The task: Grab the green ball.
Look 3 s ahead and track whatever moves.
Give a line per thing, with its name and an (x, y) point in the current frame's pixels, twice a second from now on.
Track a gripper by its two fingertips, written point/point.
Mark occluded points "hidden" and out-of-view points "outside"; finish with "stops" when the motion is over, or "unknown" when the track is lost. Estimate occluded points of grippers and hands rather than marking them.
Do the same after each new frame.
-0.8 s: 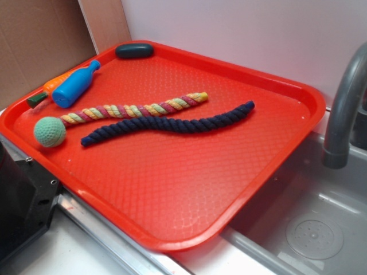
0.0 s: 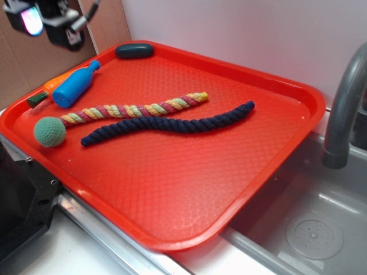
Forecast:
green crocheted ball: (50, 132) (50, 132) (50, 132) (53, 135) (52, 97) (49, 48) (48, 19)
black robot gripper: (37, 34)/(73, 49) (33, 84)/(61, 96) (21, 105)/(48, 118) (34, 127)/(60, 140) (38, 92)/(65, 105) (35, 42)/(65, 54) (33, 11)/(64, 23)

